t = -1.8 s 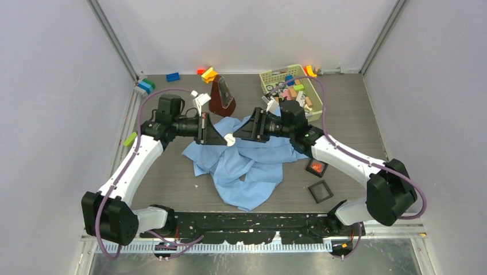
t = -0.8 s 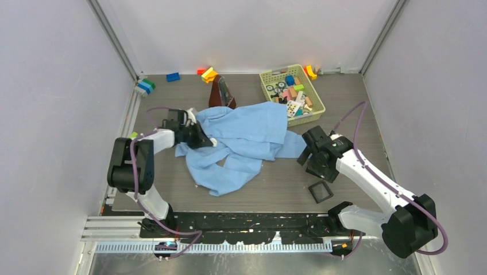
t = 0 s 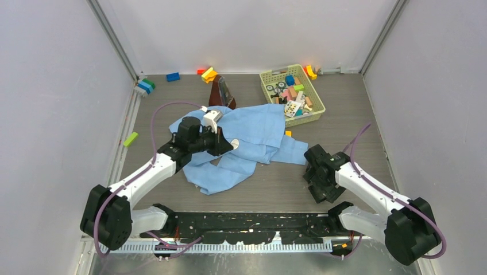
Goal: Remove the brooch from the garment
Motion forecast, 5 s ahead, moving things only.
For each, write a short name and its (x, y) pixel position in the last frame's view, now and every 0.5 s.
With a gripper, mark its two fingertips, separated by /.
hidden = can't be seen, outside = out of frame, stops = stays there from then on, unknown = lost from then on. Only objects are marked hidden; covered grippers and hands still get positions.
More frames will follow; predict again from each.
small round brooch: (235, 144) (235, 144) (235, 144) (237, 144) (244, 152) (247, 161) (245, 168) hidden hidden hidden hidden
black square display box: (320, 191) (320, 191) (320, 191) (319, 191) (296, 180) (269, 172) (255, 170) (250, 171) (246, 173) stops
robot's left gripper: (232, 146)/(232, 146) (232, 146)/(233, 146) (232, 146)/(233, 146) (234, 148)/(234, 148) (242, 155)/(242, 156) (246, 163)/(246, 163) (242, 169)/(242, 170) (241, 165)/(242, 166) (240, 167)/(240, 168) (240, 171)/(240, 172) (240, 171)/(244, 177)
robot's right gripper: (310, 183)/(328, 198) (312, 183)/(329, 200) (311, 184)/(327, 201) (312, 185)/(325, 200) (293, 177)/(307, 190) (260, 170)/(273, 177) (251, 166)/(263, 172) (248, 169)/(259, 176) (245, 166)/(254, 174) stops

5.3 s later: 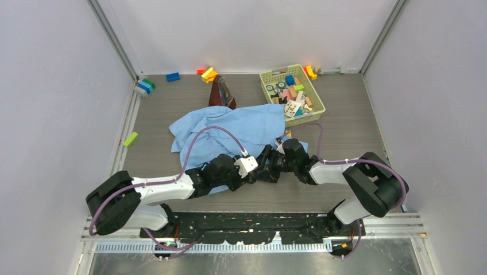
small round brooch: hidden hidden hidden hidden (263, 175) (263, 175) (264, 175) (264, 175) hidden hidden (292, 170)
black square display box: (247, 174) (257, 175) (267, 178) (264, 179) (263, 178) (263, 179) (263, 179) (264, 179) (274, 177) (292, 173) (291, 170)
robot's left gripper: (241, 169)/(246, 180) (238, 165)/(245, 175) (242, 161)/(246, 165) (251, 162)/(254, 165) (257, 168)/(257, 169) (257, 164)/(259, 166) (260, 170)/(261, 171) (260, 172)/(262, 173) (250, 163)/(251, 164) (239, 163)/(241, 164) (230, 155)/(237, 159)
robot's right gripper: (247, 169)/(255, 177) (254, 172)/(266, 179) (263, 179)/(276, 183) (261, 181)/(272, 182) (261, 180)/(272, 181) (260, 181)/(271, 181) (260, 181)/(271, 181) (261, 181)/(272, 182) (270, 176)/(284, 179) (285, 172)/(301, 177) (282, 161)/(304, 166)

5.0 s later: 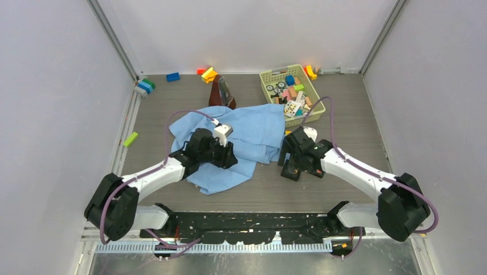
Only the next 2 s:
robot's left gripper: (231, 157)/(237, 160) (197, 135)/(216, 137) (170, 139)/(192, 138) (170, 136)/(191, 136) (170, 133)/(191, 133)
robot's right gripper: (282, 164)/(304, 169) (311, 124)/(332, 134) (332, 125)/(352, 136) (324, 131)/(344, 138) (323, 130)/(342, 136)

